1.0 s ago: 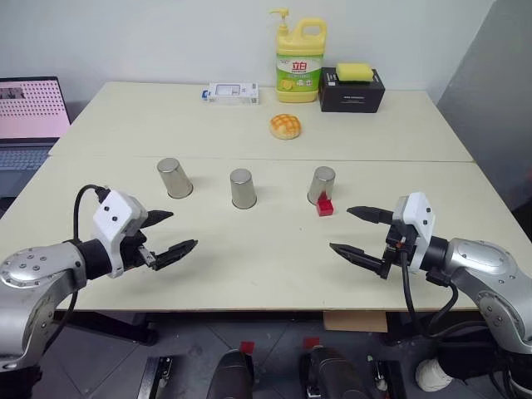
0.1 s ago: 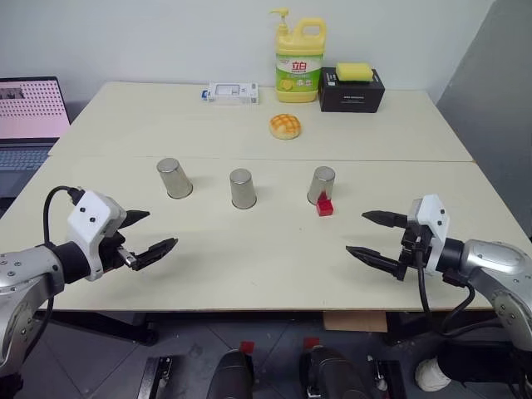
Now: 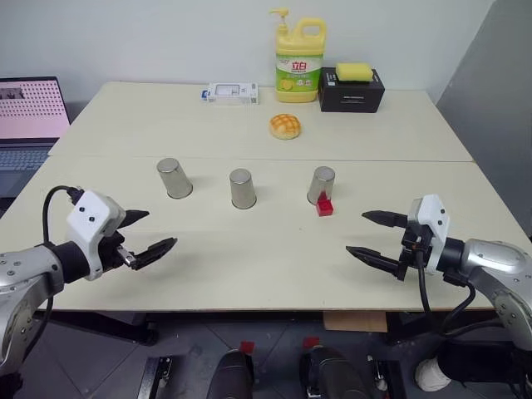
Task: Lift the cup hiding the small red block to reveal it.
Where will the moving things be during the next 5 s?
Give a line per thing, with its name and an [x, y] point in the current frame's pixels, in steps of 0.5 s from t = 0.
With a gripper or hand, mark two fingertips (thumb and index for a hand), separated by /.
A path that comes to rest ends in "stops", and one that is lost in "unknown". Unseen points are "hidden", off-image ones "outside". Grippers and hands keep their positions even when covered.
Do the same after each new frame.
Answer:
steel cup: [321, 185] [321, 185] [321, 185] [326, 201] [262, 165] [255, 172] [249, 180] [244, 182] [240, 170] [229, 159] [217, 176]
steel cup: [243, 189] [243, 189] [243, 189] [243, 189] [282, 193] [296, 191] [311, 188] [319, 187] stops
small red block: [324, 207] [324, 207] [324, 207] hidden hidden hidden hidden hidden hidden [248, 190] [248, 190]
left gripper: [150, 213]/[177, 239] [157, 212]/[184, 239] [165, 214]/[190, 240] [167, 215]/[191, 242] [167, 215]/[190, 243] [191, 200]/[214, 223] [215, 184]/[238, 204] [232, 170]/[253, 186] [232, 158]/[252, 171] [224, 146]/[244, 157] [209, 165]/[231, 173]
right gripper: [362, 214]/[346, 247] [365, 217]/[349, 250] [368, 220]/[352, 254] [368, 221]/[353, 255] [368, 221]/[353, 255] [353, 217]/[338, 251] [338, 212]/[323, 247] [329, 211]/[314, 247] stops
hand on the right: outside outside [371, 173]/[348, 163] [338, 208]/[311, 204] [274, 164]/[254, 155] outside outside outside outside outside outside

